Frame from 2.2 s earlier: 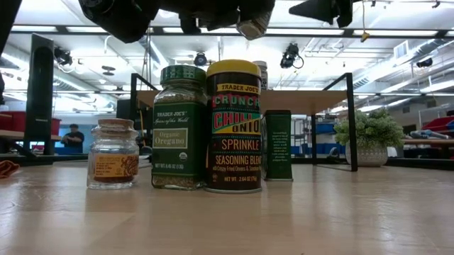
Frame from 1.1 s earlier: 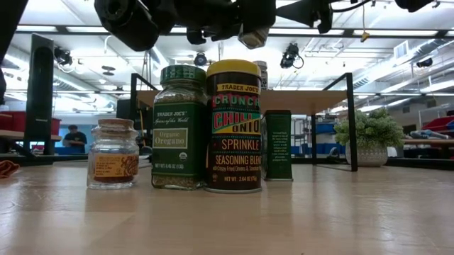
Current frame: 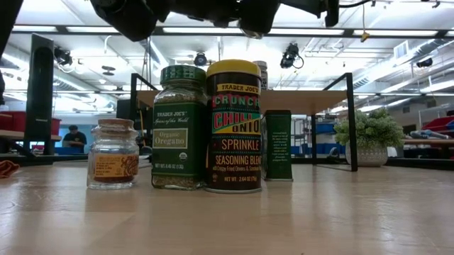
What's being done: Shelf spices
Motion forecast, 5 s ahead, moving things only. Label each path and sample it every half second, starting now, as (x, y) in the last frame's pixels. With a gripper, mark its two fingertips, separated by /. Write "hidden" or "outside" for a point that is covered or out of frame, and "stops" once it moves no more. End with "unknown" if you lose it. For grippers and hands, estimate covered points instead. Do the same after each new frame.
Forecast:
white-label bagel seasoning jar: (254, 15) (257, 15) (260, 14) (262, 10) (266, 5) (266, 1) (268, 2) (270, 2) (270, 2) (286, 8) (269, 40)
robot's left gripper: (253, 13)/(269, 15) (258, 13)/(274, 15) (262, 10)/(278, 10) (261, 4)/(278, 4) outside outside outside outside (254, 0)/outside (231, 25)/(262, 29) (222, 25)/(242, 8)
robot's right gripper: outside outside/(279, 4) outside/(280, 9) outside/(285, 1) outside outside outside outside outside outside (257, 29)/(271, 37)

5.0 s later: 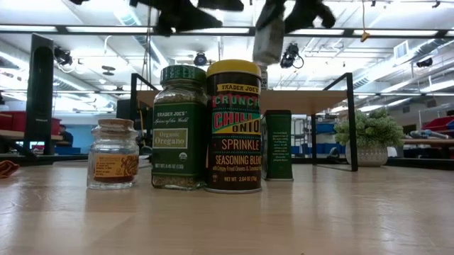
white-label bagel seasoning jar: (269, 40) (262, 65) (259, 70) stops
robot's left gripper: (222, 25)/(242, 8) (226, 32)/(235, 11) (224, 36)/(233, 17) (223, 37)/(233, 17) (223, 37)/(233, 18) (227, 31)/(237, 11) (241, 42)/(250, 24) (242, 57)/(249, 47) (257, 70)/(263, 60) (251, 76)/(258, 69) (245, 81)/(254, 75)
robot's right gripper: (257, 29)/(271, 37) (249, 67)/(265, 72) (246, 72)/(263, 75) (244, 67)/(261, 70) (249, 39)/(266, 44) (282, 25)/(297, 31) (340, 30)/(351, 35) (364, 33)/(373, 40) (367, 34)/(376, 41) (371, 31)/(379, 39) (371, 31)/(379, 39)

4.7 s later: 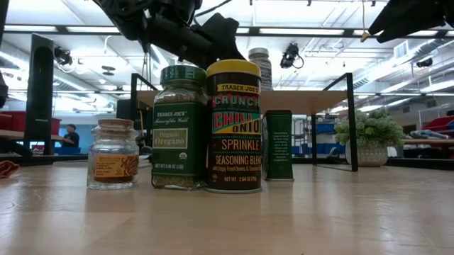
robot's left gripper: (248, 79)/(256, 73) (244, 82)/(252, 77) (237, 84)/(247, 80) (238, 78)/(248, 74) (239, 73)/(249, 68) (240, 69)/(250, 64) (242, 68)/(251, 62) (240, 67)/(250, 61) (247, 52)/(257, 45) (222, 18)/(232, 13) (177, 16)/(184, 7)
robot's right gripper: (371, 31)/(379, 39) (371, 31)/(379, 39) (371, 31)/(379, 39) (371, 31)/(379, 39) (371, 31)/(379, 39) (371, 31)/(379, 39) (371, 31)/(379, 39) (371, 31)/(379, 39) (371, 31)/(379, 40) (368, 29)/(376, 38) (321, 44)/(329, 49)

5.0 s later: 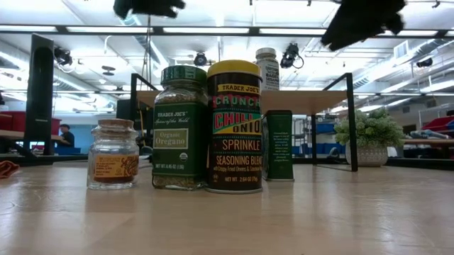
robot's left gripper: (177, 16)/(184, 7) (142, 28)/(144, 14) (140, 32)/(142, 19) (140, 33)/(142, 20) (140, 33)/(141, 20) (141, 32)/(141, 19) (140, 30)/(137, 14) stops
robot's right gripper: (321, 44)/(329, 49) (285, 62)/(285, 62) (276, 71)/(277, 71) (286, 74)/(286, 75) (317, 47)/(317, 47) (327, 66)/(327, 66) (268, 81)/(269, 81) (290, 107)/(290, 107) (289, 100)/(289, 100) (299, 113)/(299, 113) (283, 103)/(283, 103)

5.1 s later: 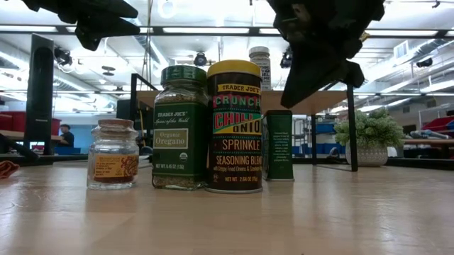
furikake seasoning jar: hidden hidden hidden hidden hidden hidden hidden hidden (217, 75) (265, 17) (322, 10)
robot's left gripper: (140, 30)/(137, 15) (140, 30)/(137, 15) (140, 30)/(137, 14) (140, 29)/(138, 13) (141, 27)/(138, 10) (141, 26)/(139, 9) (141, 25)/(139, 8) (141, 25)/(139, 8) (141, 25)/(139, 8) (142, 25)/(139, 7) (142, 21)/(140, 3)
robot's right gripper: (286, 106)/(286, 106) (289, 106)/(289, 106) (271, 24)/(271, 24) (220, 9)/(220, 9) (202, 54)/(198, 56) (231, 70)/(199, 68) (236, 108)/(198, 100) (224, 110)/(199, 107) (197, 44)/(193, 51) outside/(258, 8) outside

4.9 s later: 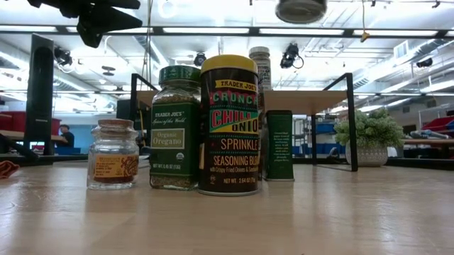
furikake seasoning jar: (302, 0) (405, 49) (425, 94) (413, 122) (414, 130) stops
robot's left gripper: (142, 23)/(140, 5) (143, 20)/(140, 1) (144, 16)/outside stops
robot's right gripper: outside (435, 15)/(431, 31) (407, 78)/(417, 91) (393, 112)/(401, 120) (394, 98)/(401, 111) (392, 63)/(398, 86) (409, 48)/(399, 72) (420, 66)/(381, 91) (410, 60)/(367, 79) (416, 57)/(370, 78) (390, 52)/(356, 75)

